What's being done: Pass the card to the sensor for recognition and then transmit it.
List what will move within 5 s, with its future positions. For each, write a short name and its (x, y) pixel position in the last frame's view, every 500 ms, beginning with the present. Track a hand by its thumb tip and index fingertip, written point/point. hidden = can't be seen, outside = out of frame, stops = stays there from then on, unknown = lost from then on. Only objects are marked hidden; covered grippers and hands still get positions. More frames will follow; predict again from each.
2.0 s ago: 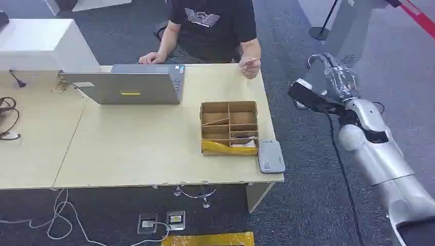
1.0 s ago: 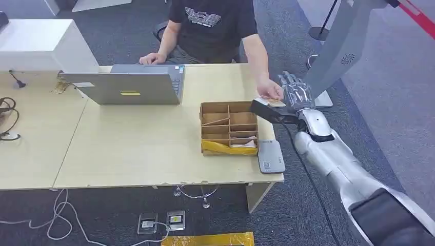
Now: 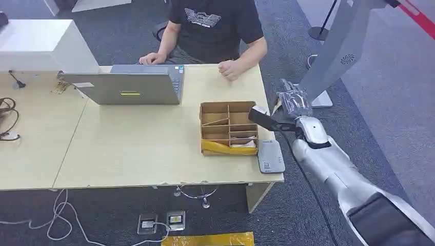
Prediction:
yellow card: (277, 105) (283, 135) (287, 136) (278, 143) (275, 152) (277, 153) (277, 143) (266, 112) (255, 85) (240, 74) (225, 63)
robot hand: (279, 107)/(275, 101) (283, 137)/(283, 132) (286, 139)/(285, 133) (279, 145)/(275, 139) (277, 156)/(271, 150) (277, 157)/(271, 151) (277, 147)/(271, 141) (267, 117)/(260, 110) (258, 95)/(251, 85) (254, 106)/(246, 84) (250, 117)/(240, 82)
human hand on the right: (220, 65)/(220, 70) (205, 73)/(207, 77) (205, 74)/(207, 78) (204, 74)/(207, 78) (203, 75)/(206, 78) (203, 75)/(207, 79) (203, 75)/(207, 79) (221, 74)/(228, 81) (234, 72)/(244, 82) (230, 66)/(236, 73) (226, 60)/(228, 64)

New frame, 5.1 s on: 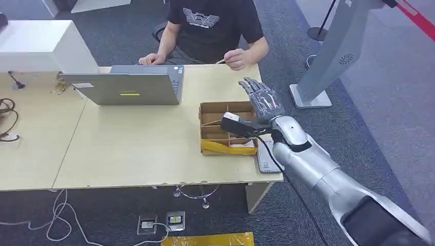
robot hand: (249, 120)/(239, 82) (254, 134)/(251, 96) (248, 157)/(246, 118) (240, 165)/(236, 127) (235, 159)/(233, 121) (233, 157)/(232, 120) (231, 154)/(230, 119) (232, 153)/(232, 118) (233, 150)/(232, 126) (233, 142)/(232, 133) (231, 143)/(230, 131)
human hand on the right: (225, 58)/(226, 63) (211, 67)/(212, 71) (202, 71)/(203, 76) stops

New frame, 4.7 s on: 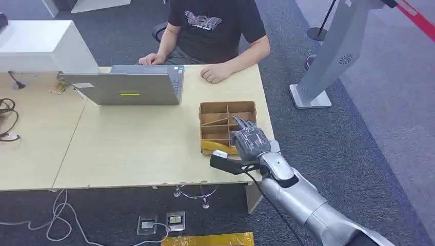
robot hand: (232, 139)/(230, 135) (231, 146)/(229, 128) (228, 151)/(227, 119) (229, 152)/(228, 118) (232, 148)/(231, 123) (235, 142)/(233, 128) (236, 138)/(235, 133) (236, 132)/(234, 127) (234, 114)/(232, 109) (231, 121)/(228, 95) (233, 133)/(230, 102)

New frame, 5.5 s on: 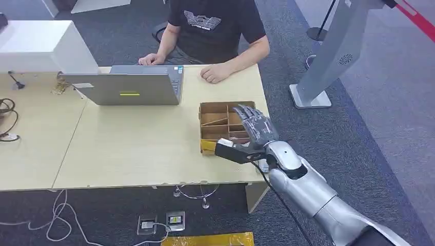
robot hand: (236, 145)/(233, 108) (240, 147)/(237, 112) (241, 148)/(238, 113) (238, 149)/(235, 114) (237, 145)/(235, 122) (237, 140)/(236, 135) (236, 146)/(234, 124) (235, 150)/(233, 116) (237, 151)/(234, 116) (239, 151)/(236, 116) (240, 145)/(238, 125)

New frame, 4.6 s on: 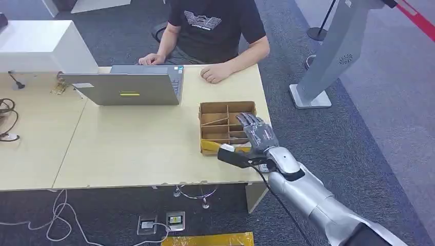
robot hand: (239, 151)/(237, 116) (241, 144)/(239, 127) (241, 141)/(239, 131) (240, 146)/(238, 125) (239, 152)/(237, 118) (239, 153)/(237, 120) (242, 145)/(240, 126) (241, 140)/(240, 133) (241, 138)/(240, 133) (240, 123)/(238, 116) (235, 121)/(232, 103)

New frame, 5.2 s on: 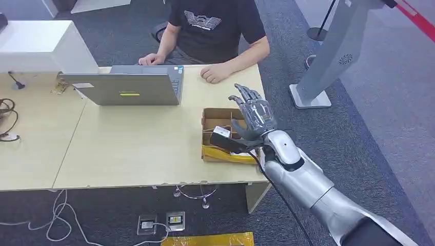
brown patterned card: (247, 139) (247, 139) (247, 139) (247, 139) (247, 139) (247, 139) (247, 139) (246, 138) (244, 138) (243, 131) (242, 122)
robot hand: (232, 120)/(229, 98) (235, 133)/(233, 95) (242, 133)/(241, 96) (241, 138)/(238, 101) (240, 144)/(236, 106) (241, 146)/(237, 109) (242, 147)/(240, 112) (243, 144)/(242, 118) (245, 137)/(244, 128) (245, 127)/(243, 121) (245, 116)/(243, 110)

